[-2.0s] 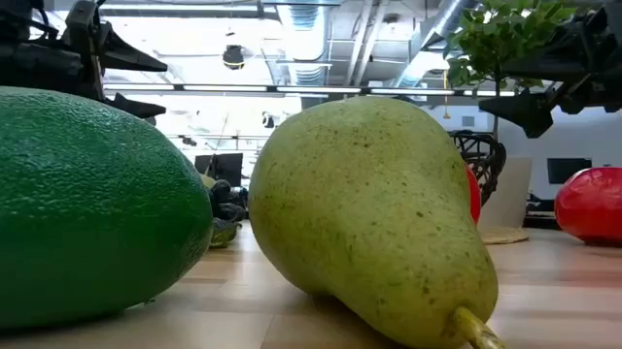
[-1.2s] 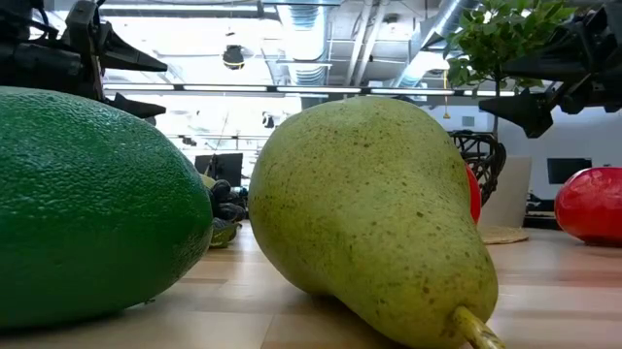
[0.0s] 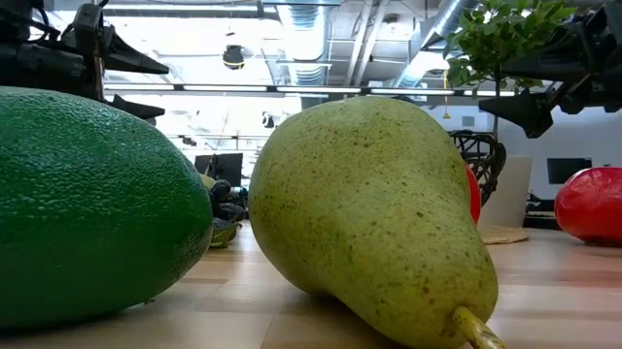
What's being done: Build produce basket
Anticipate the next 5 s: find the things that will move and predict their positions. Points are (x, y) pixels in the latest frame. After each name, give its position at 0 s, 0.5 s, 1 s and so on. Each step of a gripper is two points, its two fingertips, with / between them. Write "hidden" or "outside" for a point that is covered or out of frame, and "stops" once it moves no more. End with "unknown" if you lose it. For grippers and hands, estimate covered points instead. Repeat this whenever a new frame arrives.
large glossy red fruit: (605, 206) (605, 206) (605, 206) (605, 206) (605, 206) (605, 206) (605, 206) (605, 206) (597, 206) (595, 207) (579, 158)
robot's left gripper: (165, 111)/(168, 74) (166, 105)/(169, 61) (166, 101)/(168, 55) (164, 104)/(167, 60) (167, 72)/(160, 25) (162, 3)/outside (182, 9)/outside (186, 13)/outside stops
robot's right gripper: (497, 84)/(477, 118) (488, 82)/(474, 118) (477, 77)/(473, 127) (472, 89)/(473, 136) (480, 42)/(472, 95) (445, 44)/(469, 77) (517, 86)/(558, 101) (584, 143)/outside (574, 197)/outside (579, 211)/outside (573, 167)/(615, 179)

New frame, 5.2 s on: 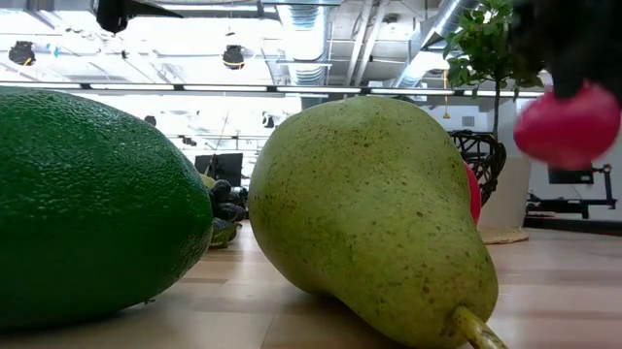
large glossy red fruit: (568, 125) (478, 61) hidden hidden hidden hidden hidden hidden hidden hidden hidden
small yellow-green pear: (202, 196) (202, 196) (202, 196) (202, 196) (202, 196) (202, 196) (202, 196) (202, 196) (203, 196) hidden (226, 80)
robot's left gripper: (186, 15)/outside (186, 15)/outside (185, 16)/outside (186, 19)/outside (189, 34)/outside (155, 74)/(183, 36) (133, 75)/(164, 38) (125, 78)/(157, 42) stops
robot's right gripper: (564, 109)/(601, 130) (451, 5)/(474, 44) (400, 131)/(428, 141) (395, 181)/(423, 182) (387, 176)/(424, 181) (302, 40)/(332, 75) (210, 88)/(243, 112) (178, 152)/(215, 165) (183, 186)/(218, 193) (202, 195)/(222, 198) (206, 118)/(223, 129)

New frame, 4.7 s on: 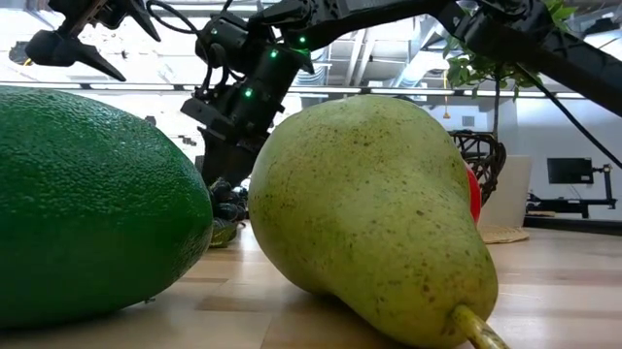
robot's left gripper: (127, 79)/(159, 44) (128, 79)/(159, 44) (129, 79)/(160, 44) (129, 79)/(160, 44) (129, 79)/(159, 44) (114, 82)/(140, 42) outside/(9, 84) (8, 139)/(35, 126) outside/(22, 172) outside/(12, 208) outside/(15, 204)
robot's right gripper: (204, 192)/(222, 195) (229, 61)/(245, 76) (330, 46)/(344, 56) (348, 118)/(362, 121) (348, 169)/(363, 170) (342, 143)/(362, 150) (348, 64)/(366, 83) (348, 54)/(364, 76) (347, 54)/(364, 75) (348, 49)/(363, 72) (348, 46)/(363, 70)

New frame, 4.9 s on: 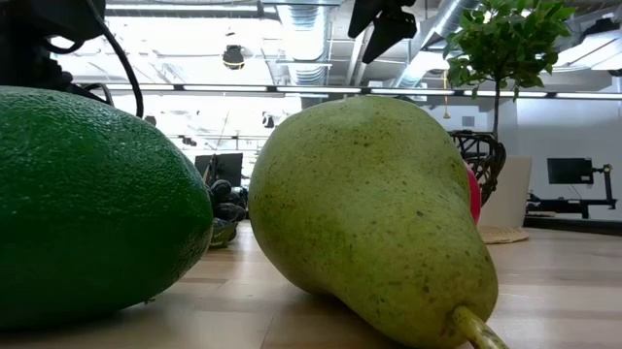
robot's left gripper: outside/(10, 209) (67, 142)/(87, 133) outside outside outside outside outside outside outside outside outside
robot's right gripper: (348, 46)/(363, 70) (339, 18)/(354, 50) outside outside outside outside outside outside outside outside (420, 93)/(428, 98)

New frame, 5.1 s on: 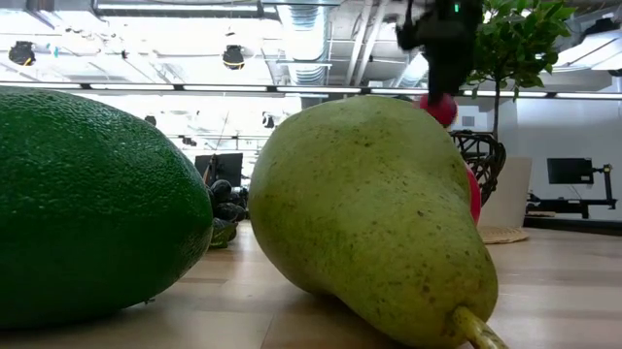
small dark red fruit: (437, 110) (450, 142) hidden hidden hidden hidden hidden hidden hidden hidden hidden
robot's left gripper: outside (228, 1)/outside (149, 42)/(172, 6) (77, 90)/(106, 54) (51, 164)/(70, 150) (59, 199)/(76, 196) (89, 194)/(112, 190) (158, 101)/(187, 75) outside outside outside
robot's right gripper: (429, 115)/(436, 119) (438, 146)/(447, 151) (436, 146)/(448, 151) (437, 145)/(446, 151) (435, 144)/(441, 151) (436, 144)/(440, 150) (433, 135)/(437, 143) (393, 81)/(402, 99) outside outside outside

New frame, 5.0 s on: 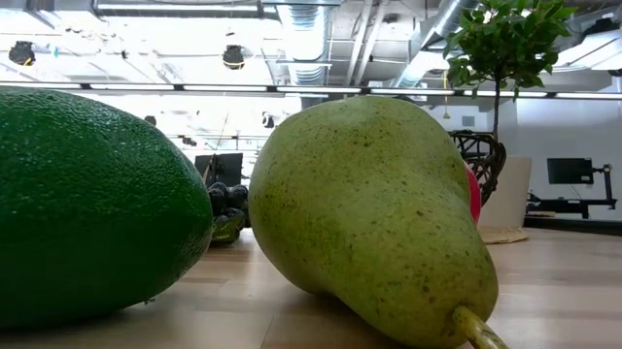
round red fruit: hidden hidden hidden hidden (376, 0) (411, 77) (440, 138) hidden hidden hidden hidden
robot's left gripper: outside outside outside outside outside (265, 16)/outside (243, 20)/outside (201, 15)/outside (54, 23)/outside outside outside
robot's right gripper: outside outside outside outside outside (380, 78)/(387, 88) (419, 152)/(427, 156) (431, 154)/(437, 159) (411, 126)/(416, 137) (408, 122)/(411, 134) (408, 121)/(411, 134)

